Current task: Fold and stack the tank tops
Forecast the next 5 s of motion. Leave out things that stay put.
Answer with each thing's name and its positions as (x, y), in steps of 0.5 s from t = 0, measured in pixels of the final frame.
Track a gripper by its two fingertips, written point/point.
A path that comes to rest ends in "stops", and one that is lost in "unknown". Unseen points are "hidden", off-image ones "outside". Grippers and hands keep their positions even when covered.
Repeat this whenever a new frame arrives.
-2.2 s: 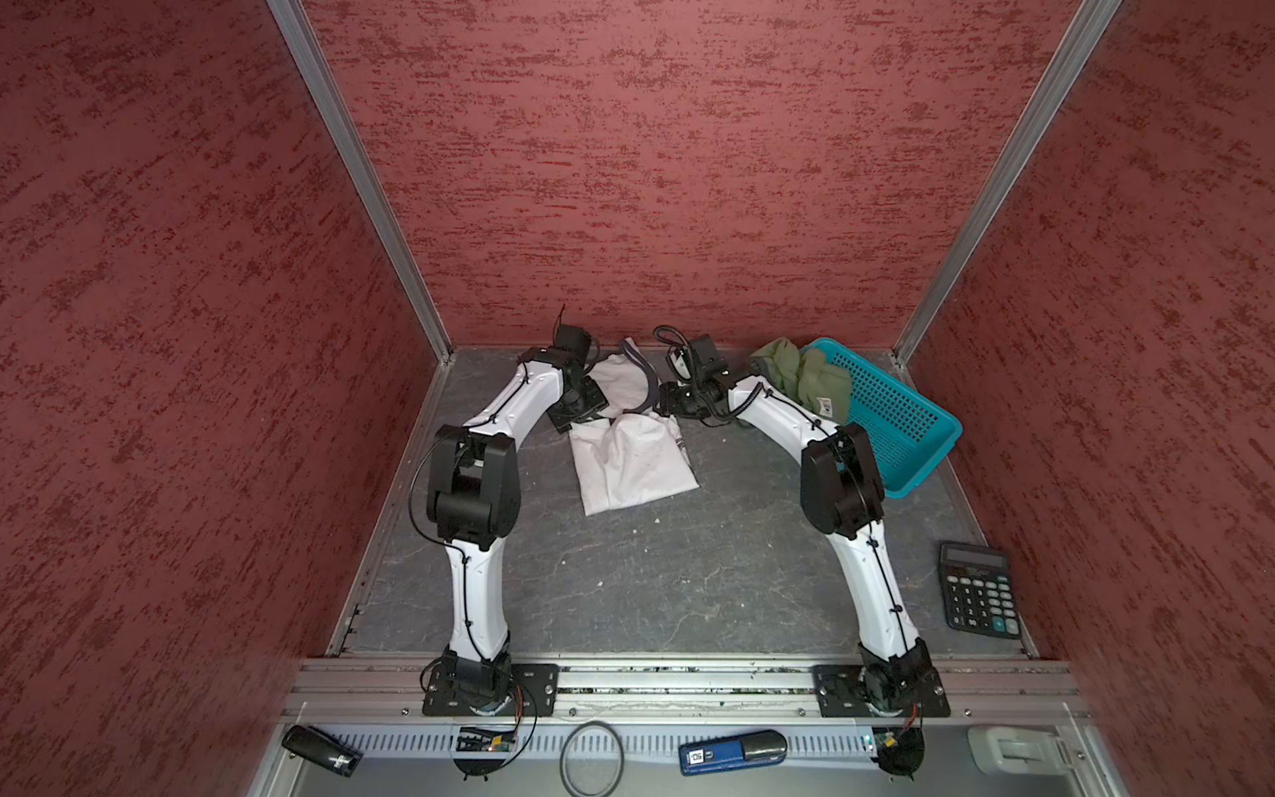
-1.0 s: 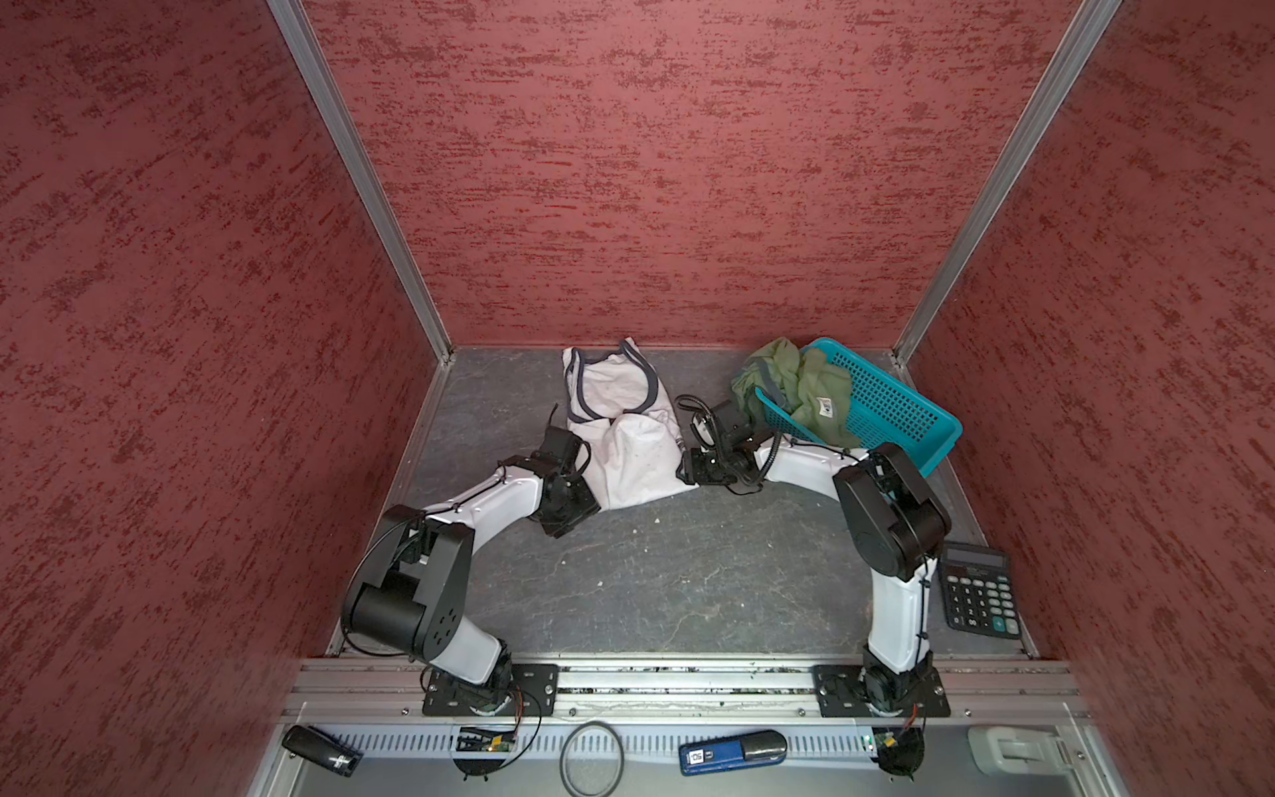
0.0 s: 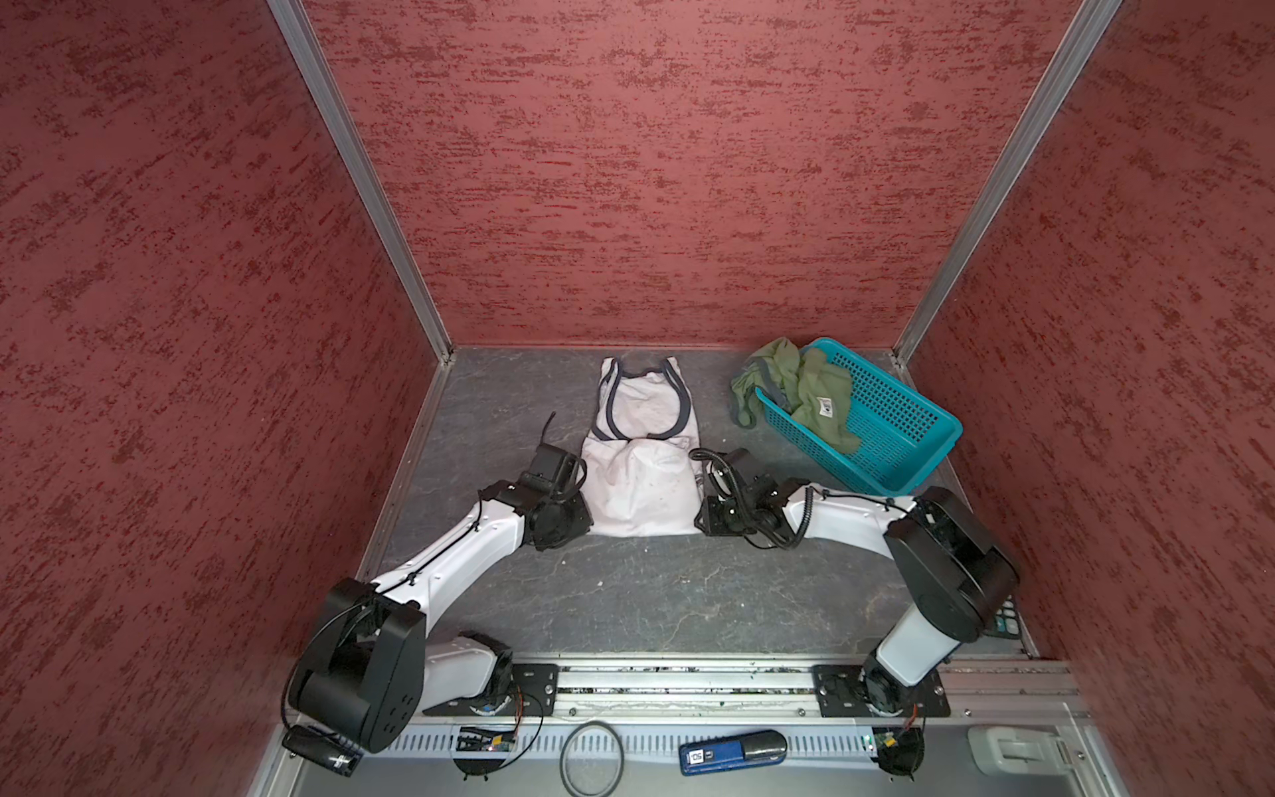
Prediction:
robot's left gripper: (576, 530)/(587, 524) (559, 466)/(586, 451) (578, 456)/(600, 446) (594, 444)/(606, 438) (586, 447)/(602, 440) (593, 446)/(594, 446) (593, 421)/(594, 421) (583, 446)/(599, 438) (567, 456)/(596, 440) (557, 524)/(588, 504) (571, 530)/(592, 516)
robot's right gripper: (697, 523)/(710, 524) (690, 469)/(710, 469) (672, 454)/(692, 452) (670, 443)/(689, 442) (672, 442)/(683, 440) (678, 441)/(678, 441) (684, 425)/(684, 425) (689, 434)/(689, 434) (681, 433)/(701, 431) (701, 478)/(720, 478) (701, 501)/(706, 502)

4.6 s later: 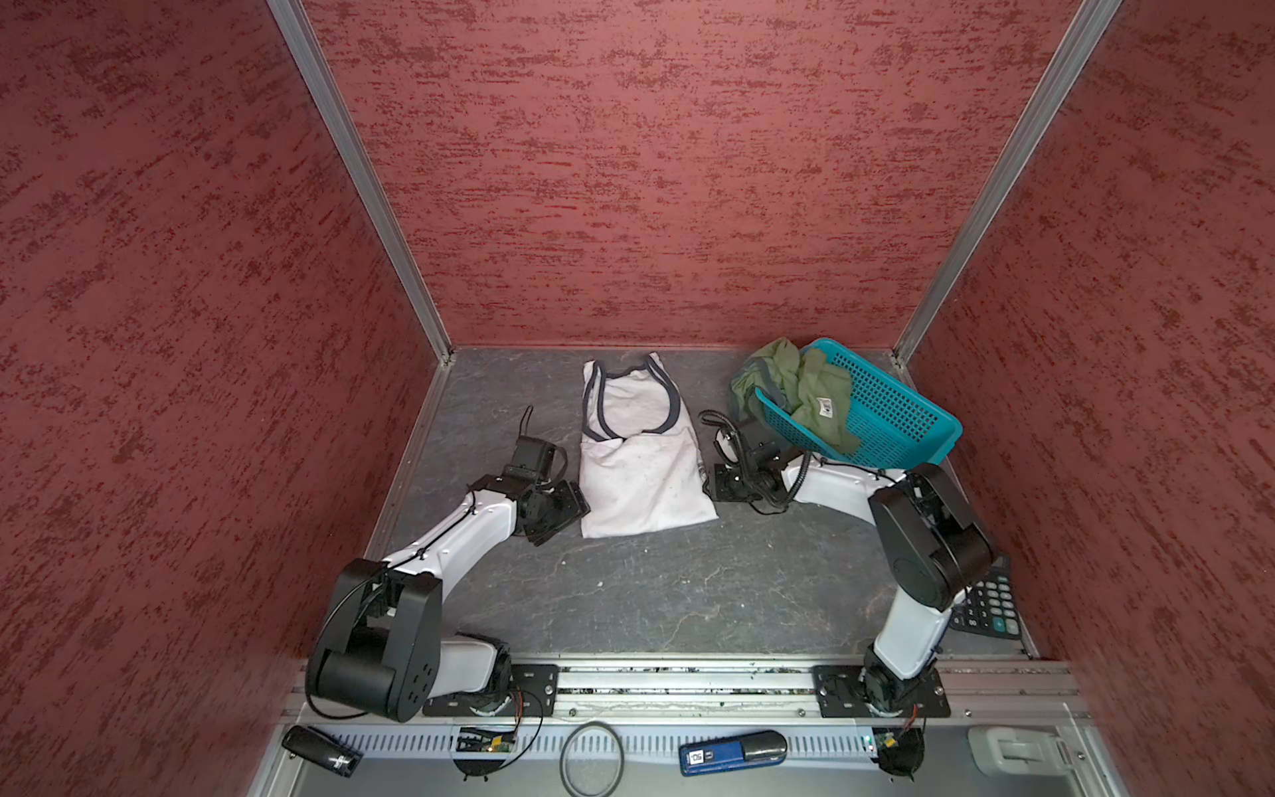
white printed tank top: (643, 452) (643, 454) (655, 466) stops
robot's left gripper: (559, 527)/(589, 508) (571, 531)/(588, 520) (576, 529)/(584, 523) (584, 515)/(603, 506) (620, 498)/(641, 490) (620, 498)/(642, 489) (618, 497)/(640, 488) (618, 497)/(644, 486) (582, 505)/(615, 487) (583, 562)/(607, 546) (609, 552)/(611, 551)
robot's right gripper: (703, 489)/(719, 489) (706, 503)/(708, 503) (720, 521)/(725, 521) (718, 519)/(723, 519) (721, 521)/(724, 521) (725, 524)/(727, 524) (732, 525)/(732, 525) (734, 537)/(742, 537) (726, 527)/(744, 529) (719, 533)/(735, 535) (723, 535)/(723, 535)

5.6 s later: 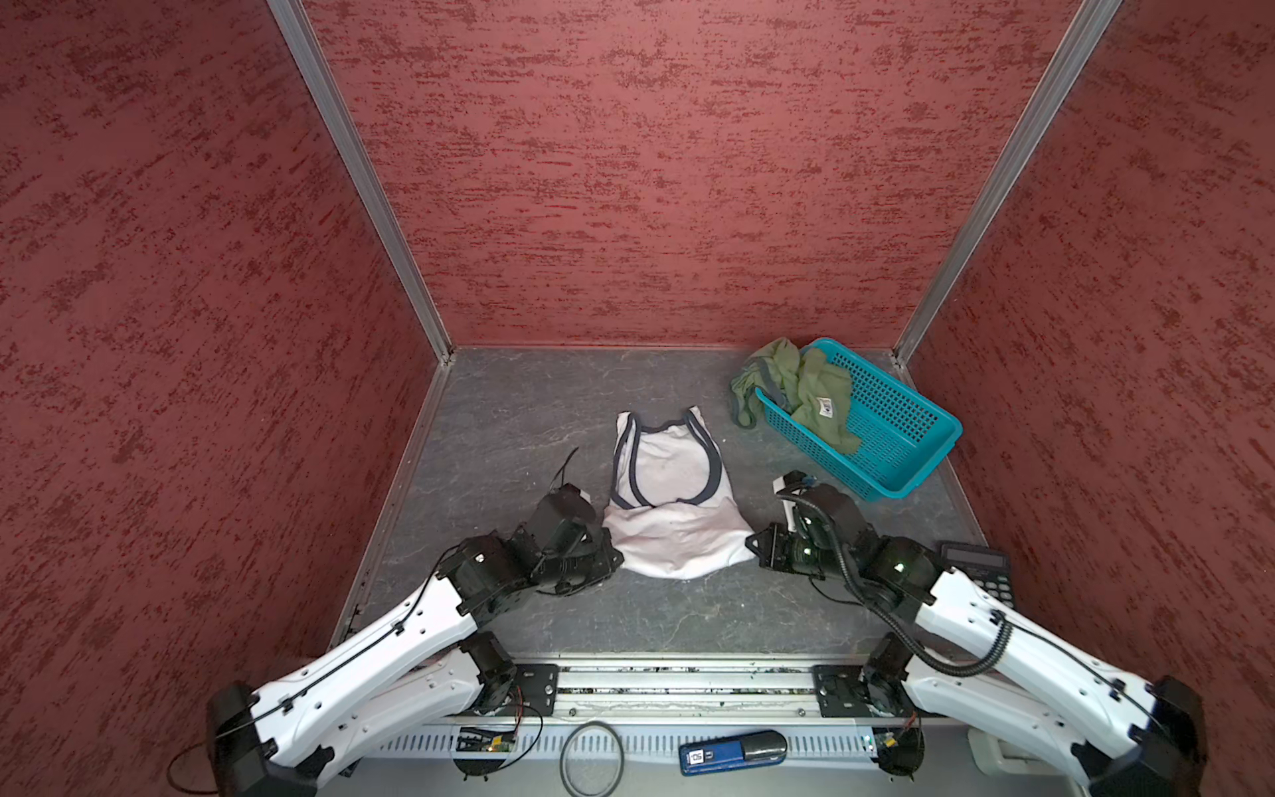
white printed tank top: (673, 500) (677, 488) (681, 469) (681, 466) (681, 466) (681, 466) (677, 469) (660, 472) (651, 472) (616, 458) (567, 438)
robot's left gripper: (620, 559)/(621, 559) (612, 455)/(613, 454) (619, 424)/(629, 409) (596, 406)/(623, 381) (621, 443)/(644, 428) (603, 433)/(631, 416) (618, 511)/(643, 501) (597, 514)/(603, 511) (586, 485)/(621, 472) (681, 480)/(723, 485) (632, 466)/(660, 472)
robot's right gripper: (746, 544)/(746, 544) (737, 441)/(737, 441) (721, 404)/(732, 408) (720, 400)/(743, 405) (699, 421)/(722, 422) (701, 419)/(732, 419) (722, 474)/(755, 476) (709, 507)/(728, 509) (717, 480)/(749, 482) (771, 502)/(808, 509) (776, 504)/(813, 513)

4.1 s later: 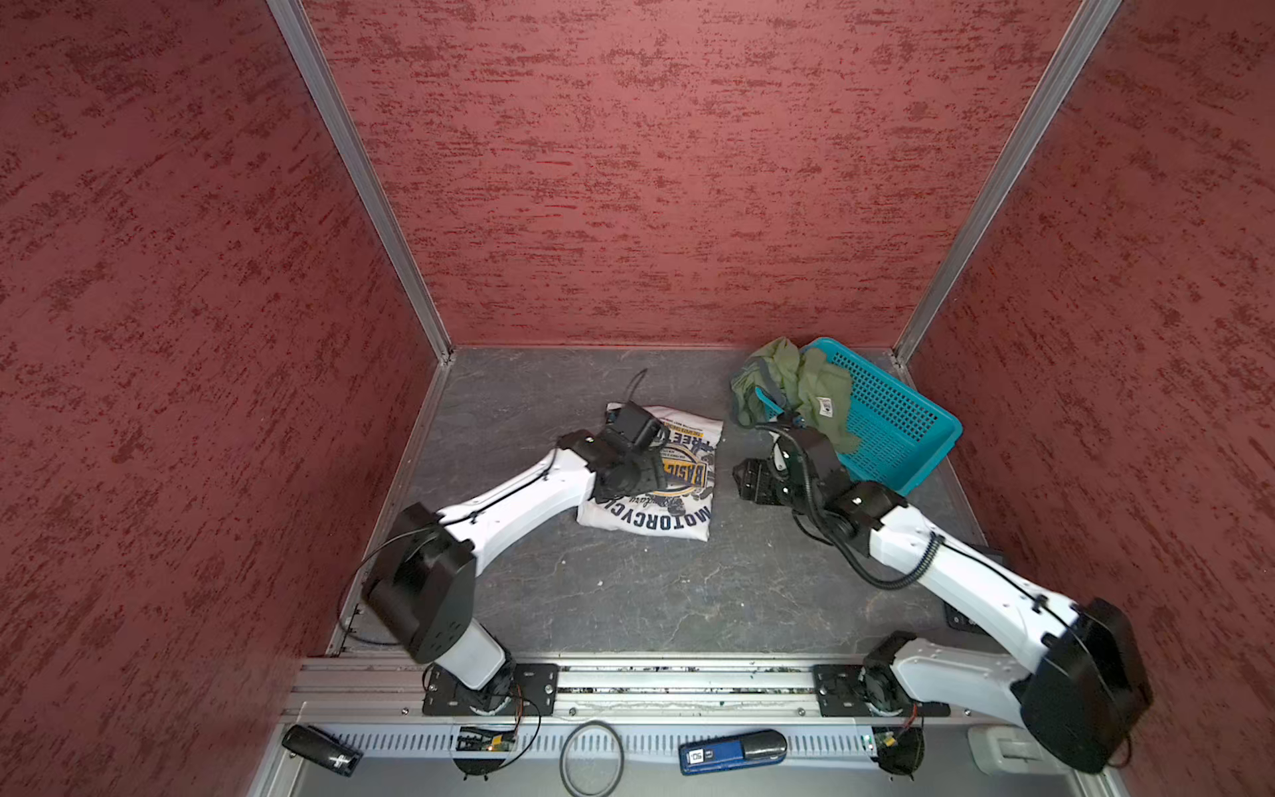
white printed tank top: (651, 472) (603, 453) (554, 433) (506, 414) stops
olive green tank top: (799, 391) (799, 391) (799, 391) (799, 391) (799, 391) (799, 391) (803, 389) (804, 370) (816, 302) (767, 313) (674, 450)
robot's left gripper: (617, 486)/(657, 477) (681, 483)/(716, 490) (605, 453)/(633, 459) (527, 421)/(554, 424) (528, 420)/(575, 420) (528, 490)/(574, 475) (534, 493)/(578, 477) (531, 491)/(576, 474) (531, 493)/(575, 475) (529, 495)/(573, 476) (535, 502)/(578, 484)
robot's right gripper: (734, 472)/(768, 475) (776, 503)/(813, 511) (775, 506)/(812, 514) (778, 507)/(816, 517) (777, 436)/(822, 445) (798, 383)/(836, 394) (830, 388)/(833, 389) (858, 339)/(860, 340) (909, 237)/(911, 237) (805, 210)/(806, 211) (693, 401)/(705, 400)

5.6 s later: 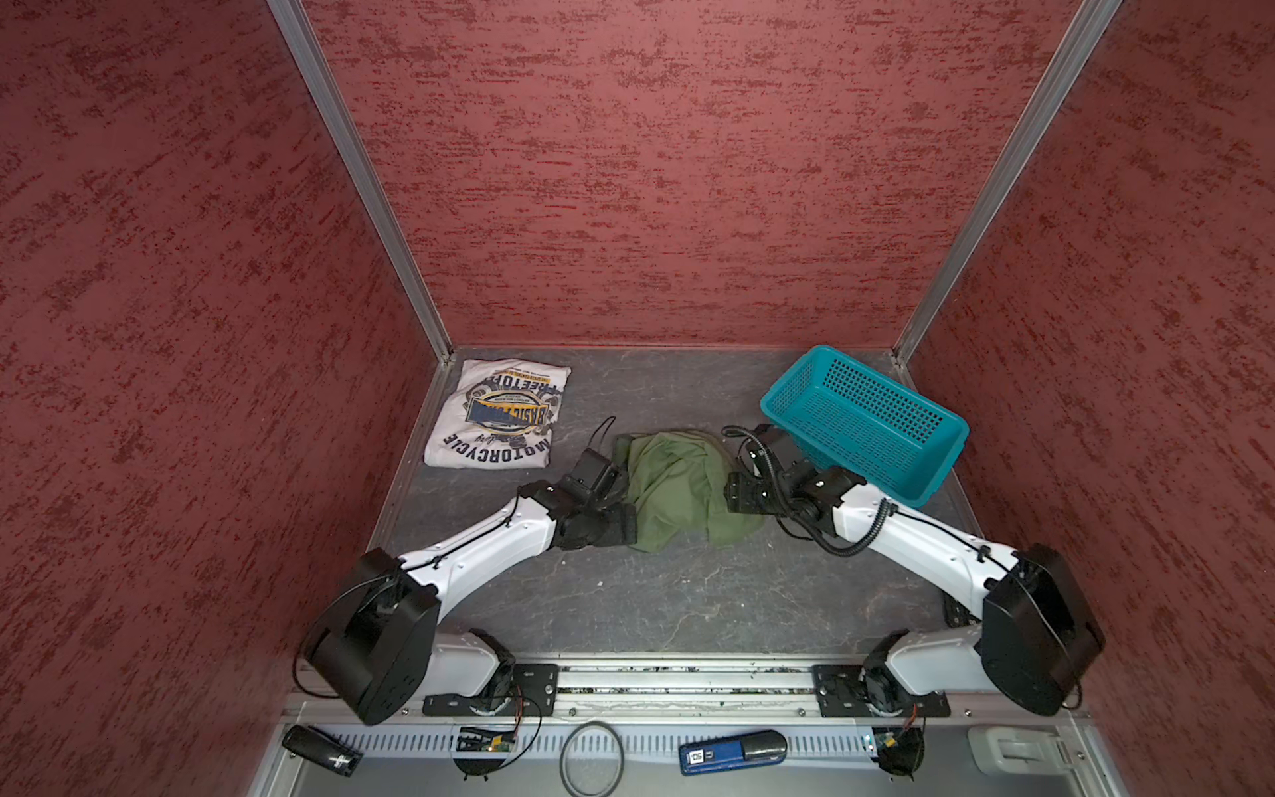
olive green tank top: (681, 484) (679, 486) (663, 488) (643, 526) (645, 526) (645, 526) (641, 520) (633, 503) (628, 493) (633, 506) (635, 508)
robot's left gripper: (591, 535)/(635, 531) (620, 522)/(623, 521) (578, 451)/(579, 451) (574, 496)/(600, 491) (541, 513)/(579, 499) (571, 511)/(589, 502) (582, 490)/(583, 490) (524, 398)/(525, 397) (556, 434)/(557, 434) stops
robot's right gripper: (725, 492)/(759, 493) (733, 506)/(734, 506) (752, 445)/(752, 445) (744, 492)/(760, 493) (749, 502)/(776, 504) (740, 538)/(765, 544) (748, 532)/(748, 532) (811, 429)/(811, 429) (766, 471)/(780, 471) (703, 537)/(732, 529) (682, 590)/(701, 585)

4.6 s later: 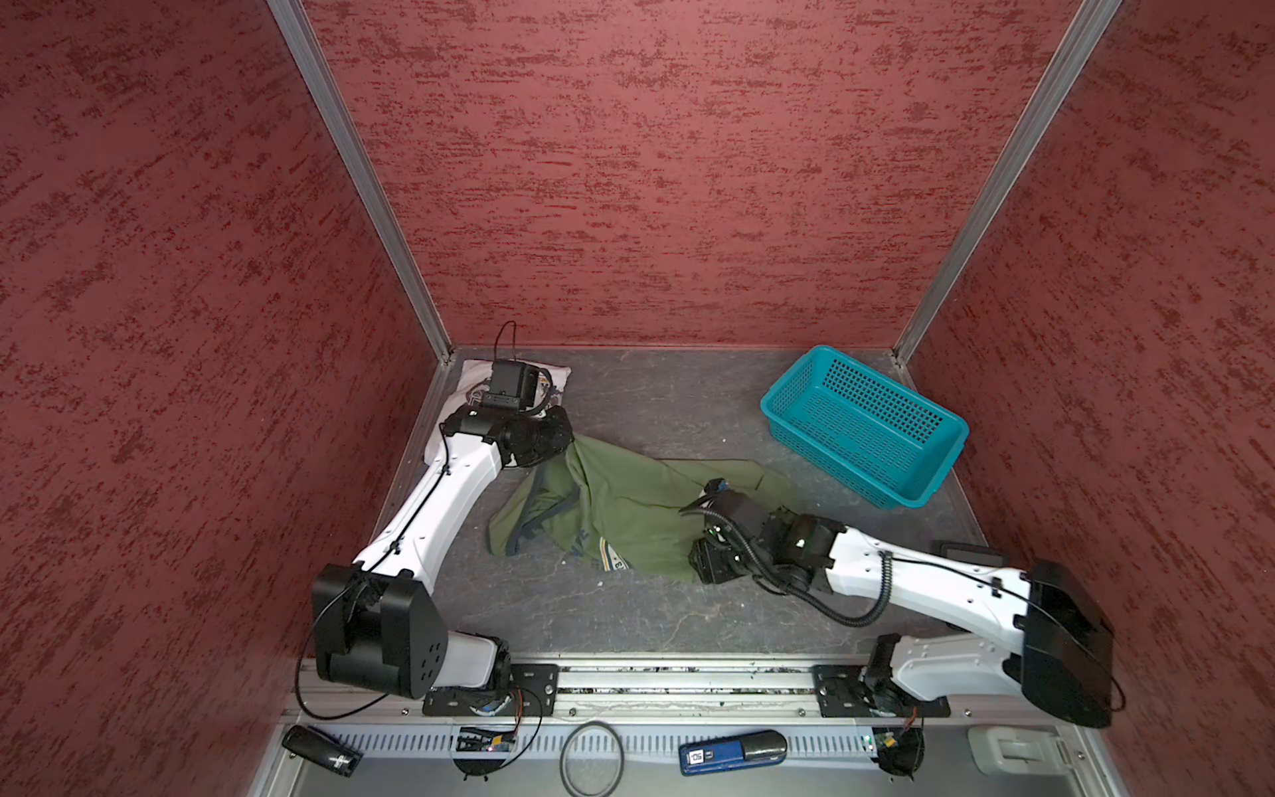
olive green tank top: (634, 508) (635, 508) (634, 500) (645, 377) (669, 442) (663, 472) stops
robot's left gripper: (567, 440)/(568, 439) (565, 438)/(565, 438) (559, 425)/(560, 425) (539, 266)/(540, 265) (572, 457)/(594, 451) (511, 521)/(539, 497) (533, 503)/(544, 490) (590, 442)/(591, 442) (579, 452)/(604, 445) (553, 498)/(572, 483) (566, 488)/(568, 486)
robot's right gripper: (691, 560)/(719, 552) (679, 589)/(695, 585) (696, 539)/(696, 539) (786, 322)/(786, 322) (798, 466)/(798, 466) (814, 502)/(814, 502) (811, 507)/(811, 507) stops

